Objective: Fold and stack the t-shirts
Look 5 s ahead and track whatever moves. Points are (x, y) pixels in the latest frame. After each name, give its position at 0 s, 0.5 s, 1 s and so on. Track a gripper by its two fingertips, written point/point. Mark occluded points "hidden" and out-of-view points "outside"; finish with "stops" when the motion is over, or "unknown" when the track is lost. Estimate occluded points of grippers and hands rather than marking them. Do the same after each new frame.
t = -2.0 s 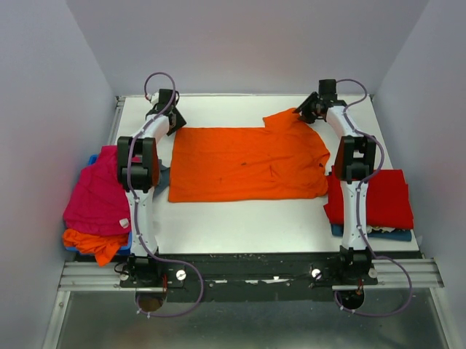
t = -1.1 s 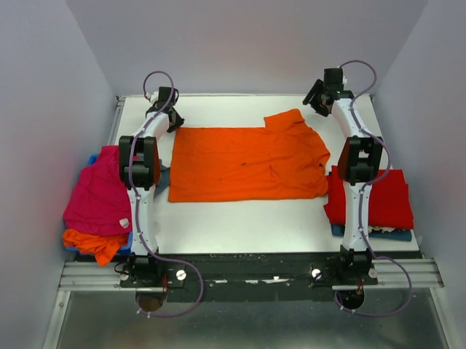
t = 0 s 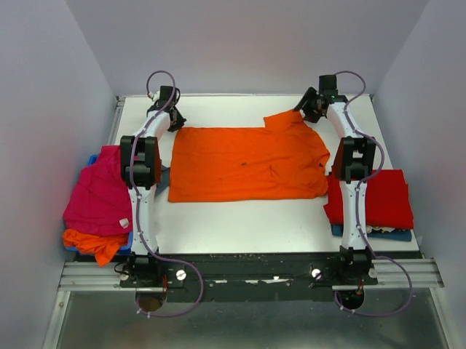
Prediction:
robot's right gripper: (293, 111)/(303, 119) (298, 119)/(298, 119) (296, 113)/(303, 118) (301, 106)/(310, 112) (295, 112)/(312, 122) (292, 112)/(306, 121) (295, 117)/(301, 121) (298, 122)/(298, 122) (299, 120)/(299, 120) (301, 113)/(301, 113) (305, 118)/(305, 118)

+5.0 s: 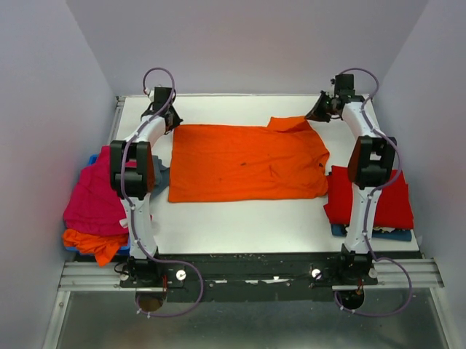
orange t-shirt: (250, 161) (250, 163) (248, 167) (248, 170) (248, 175) stops
robot's left gripper: (174, 124)/(174, 124) (172, 130)/(172, 130) (169, 132)/(169, 132) (167, 139)/(167, 139) (172, 158)/(172, 158) (159, 161)/(170, 154) (186, 152)/(199, 146) (236, 141)/(247, 139) (240, 156)/(251, 154) (242, 151)/(253, 150) (250, 154)/(259, 153)
robot's right gripper: (305, 118)/(305, 118) (308, 118)/(308, 118) (310, 130)/(310, 130) (314, 140)/(314, 140) (316, 164)/(316, 164) (313, 146)/(332, 155) (301, 137)/(310, 144) (300, 144)/(304, 146) (321, 159)/(321, 159) (317, 143)/(317, 143) (323, 154)/(323, 154)

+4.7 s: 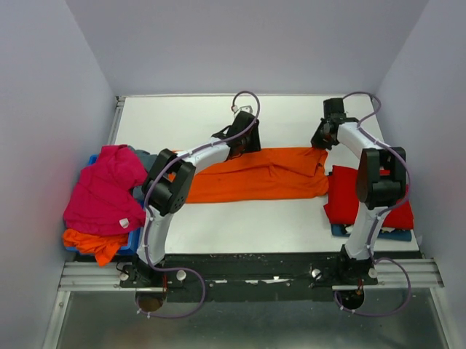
robot's left gripper: (249, 148)/(259, 147) (249, 153)/(258, 152) (253, 144)/(263, 143) (260, 153)/(270, 153) (260, 153)/(270, 153) (260, 154)/(270, 154) (260, 154)/(270, 154) (273, 152)/(282, 153) (284, 150)/(293, 151) (283, 154)/(288, 155) (280, 166)/(280, 166)
robot's right gripper: (315, 147)/(315, 147) (326, 154)/(326, 154) (299, 143)/(307, 147) (291, 153)/(300, 157) (293, 158)/(298, 160) (298, 171)/(299, 171) (292, 167)/(300, 170) (306, 150)/(306, 150) (302, 154)/(302, 154) stops

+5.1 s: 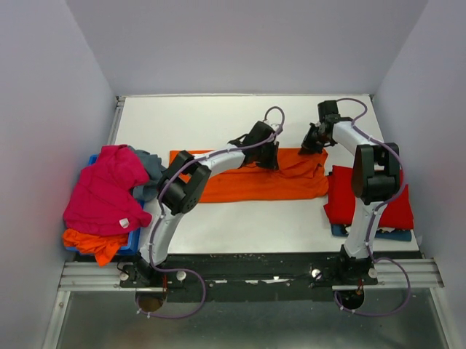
robot's left gripper: (278, 168)/(278, 168) (277, 181)/(277, 181) (269, 185)/(277, 187) (269, 167)/(282, 170) (267, 154)/(282, 156) (259, 155)/(273, 155) (263, 151)/(276, 151) (278, 154)/(291, 155) (280, 155)/(292, 156) stops
robot's right gripper: (300, 153)/(300, 153) (300, 153)/(300, 153) (300, 154)/(300, 154) (308, 153)/(309, 153) (314, 160)/(314, 160) (326, 160)/(326, 160) (319, 160)/(319, 160) (310, 184)/(316, 188) (308, 187)/(318, 192) (308, 187)/(313, 190) (309, 191)/(309, 191)

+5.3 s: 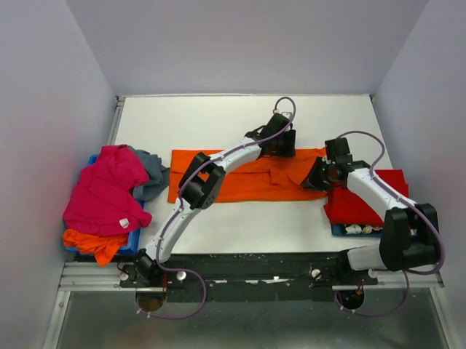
robot's left gripper: (282, 154)/(294, 155) (278, 153)/(292, 155) (268, 159)/(281, 161) (265, 183)/(277, 185) (271, 178)/(277, 179) (273, 182)/(273, 182) (269, 181)/(269, 181) (266, 181)/(271, 182) (232, 153)/(233, 153) (201, 154)/(201, 154) (198, 163)/(198, 163)
robot's right gripper: (301, 185)/(304, 187) (306, 184)/(309, 186) (306, 188)/(311, 191) (309, 191)/(316, 194) (313, 190)/(313, 190) (309, 187)/(309, 187) (307, 187)/(307, 187) (304, 196)/(307, 197) (306, 191)/(306, 191) (304, 189)/(304, 189) (290, 171)/(290, 171)

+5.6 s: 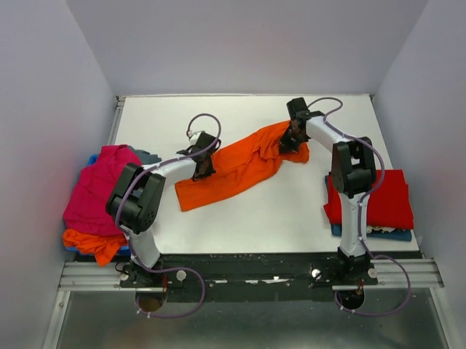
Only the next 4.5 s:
orange t-shirt: (241, 166) (243, 166) (245, 167) (247, 171) (250, 175) (256, 179) (262, 181) stops
robot's left gripper: (207, 175)/(207, 175) (218, 181)/(218, 181) (220, 188)/(220, 188) (223, 196)/(223, 196) (228, 204)/(228, 204) (240, 215)/(240, 215) (246, 220)/(248, 219) (218, 174)/(231, 169) (224, 158)/(236, 153) (231, 155)/(238, 152)
robot's right gripper: (280, 152)/(280, 152) (277, 145)/(277, 145) (276, 142)/(276, 142) (277, 140)/(277, 140) (280, 135)/(280, 135) (282, 131)/(282, 131) (281, 129)/(283, 130) (285, 121)/(294, 126) (285, 132)/(293, 137) (284, 135)/(287, 137)

